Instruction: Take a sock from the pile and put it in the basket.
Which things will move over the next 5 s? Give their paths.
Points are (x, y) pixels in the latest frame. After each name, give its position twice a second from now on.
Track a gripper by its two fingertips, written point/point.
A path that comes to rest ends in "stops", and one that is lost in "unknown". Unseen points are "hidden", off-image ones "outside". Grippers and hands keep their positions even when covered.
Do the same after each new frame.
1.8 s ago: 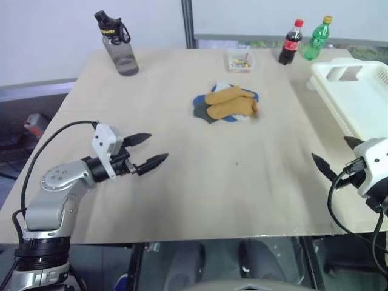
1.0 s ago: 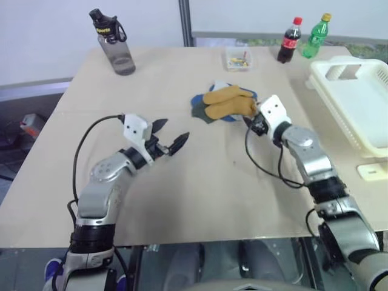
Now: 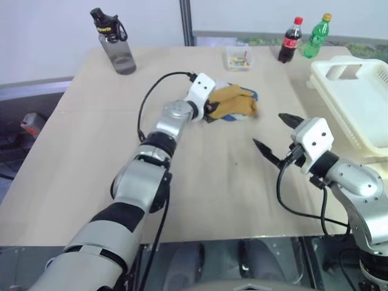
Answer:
mustard yellow sock: (228, 93) (230, 93) (232, 93) (232, 95) (232, 96) (233, 97) (232, 97) (231, 95) (231, 98) (232, 101) (233, 105)
mustard yellow sock: (233, 107) (234, 106) (235, 106) (235, 108) (235, 109) (236, 111) (235, 110) (234, 109) (232, 112) (230, 116) (227, 121)
left gripper: (214, 96)/(219, 104) (218, 101)/(223, 109) (222, 104)/(225, 112) (221, 105)/(223, 111) (219, 105)/(221, 110) (218, 108)/(222, 113) (220, 108)/(223, 112) (220, 99)/(223, 102) (216, 96)/(220, 102) (210, 96)/(216, 104) (204, 96)/(213, 107)
right gripper: (253, 139)/(278, 115) (256, 137)/(282, 114) (258, 136)/(285, 113) (258, 136)/(285, 113) (259, 136)/(285, 113) (259, 136)/(285, 113) (259, 138)/(285, 114) (270, 149)/(297, 126) (278, 159)/(306, 136) (284, 168)/(313, 145) (290, 176)/(320, 153)

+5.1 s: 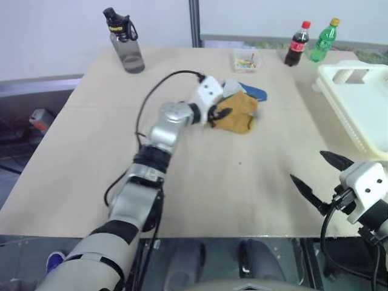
mustard yellow sock: (233, 105) (232, 105) (231, 105) (232, 110) (236, 122) (261, 162) (265, 177) (268, 181) (267, 184) stops
left gripper: (223, 98)/(232, 110) (235, 104)/(241, 112) (247, 110)/(250, 114) (241, 112)/(243, 115) (234, 126)/(235, 129) (267, 162)/(269, 166) (256, 151)/(262, 165) (236, 160)/(241, 172) (233, 177)/(235, 180) (223, 151)/(232, 164) (204, 122)/(212, 127)
right gripper: (290, 174)/(319, 152) (291, 174)/(321, 152) (293, 174)/(323, 152) (294, 173)/(324, 152) (294, 173)/(325, 151) (295, 180)/(325, 159) (291, 185)/(317, 168) (283, 185)/(304, 173) (292, 186)/(297, 182) (282, 186)/(300, 168) (281, 167)/(300, 149)

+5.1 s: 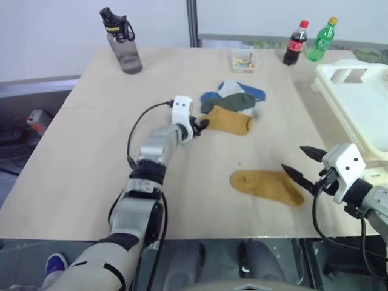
mustard yellow sock: (226, 121) (225, 121) (212, 136) (209, 152) (199, 142) (161, 107) (223, 143) (232, 148) (235, 149) (255, 161) (267, 181)
left gripper: (202, 118)/(209, 122) (204, 120)/(207, 122) (190, 139)/(191, 141) (184, 147)/(185, 150) (184, 137)/(185, 139) (167, 96)/(168, 99) (237, 136)/(238, 139) (216, 137)/(222, 145) (216, 143)/(218, 145) (232, 155)/(233, 157) (240, 175)/(241, 177)
right gripper: (281, 164)/(299, 147) (279, 170)/(298, 152) (279, 170)/(297, 152) (272, 173)/(288, 153) (271, 183)/(287, 161) (268, 179)/(285, 154) (264, 170)/(287, 145) (242, 156)/(261, 142) (253, 156)/(257, 153) (276, 167)/(281, 164) (288, 182)/(293, 179)

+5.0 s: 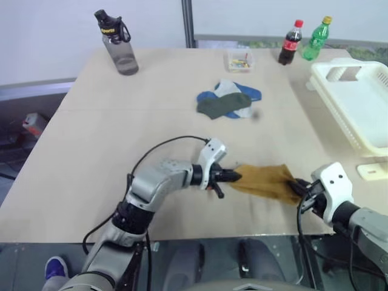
mustard yellow sock: (265, 185) (267, 185) (271, 186) (278, 186) (285, 187) (288, 187) (290, 189) (292, 192) (290, 193) (296, 198) (291, 192)
mustard yellow sock: (267, 181) (269, 182) (272, 184) (279, 184) (285, 184) (289, 185) (291, 187) (292, 189) (290, 191) (296, 196) (291, 190)
left gripper: (240, 175)/(241, 177) (241, 169)/(248, 178) (221, 157)/(234, 173) (242, 167)/(251, 178) (269, 178)/(274, 185) (284, 180)/(287, 185) (294, 181)/(297, 186) (292, 187)/(295, 196) (259, 186)/(263, 205) (219, 172)/(220, 200) (223, 157)/(226, 187)
right gripper: (288, 182)/(293, 179) (289, 192)/(293, 189) (295, 187)/(305, 177) (291, 183)/(296, 179) (287, 191)/(291, 187) (285, 196)/(289, 193) (287, 200)/(291, 196) (291, 199)/(301, 191) (293, 190)/(318, 170) (290, 201)/(316, 190) (288, 192)/(297, 188)

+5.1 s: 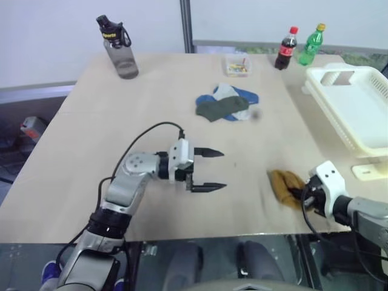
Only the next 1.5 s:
mustard yellow sock: (290, 190) (314, 133) (364, 103) (369, 110)
mustard yellow sock: (290, 189) (314, 132) (364, 102) (369, 109)
left gripper: (224, 155)/(227, 185) (234, 137)/(243, 165) (240, 107)/(259, 130) (234, 113)/(251, 135)
right gripper: (288, 190)/(293, 188) (312, 136)/(315, 133) (365, 107)/(369, 100) (387, 110)/(385, 88)

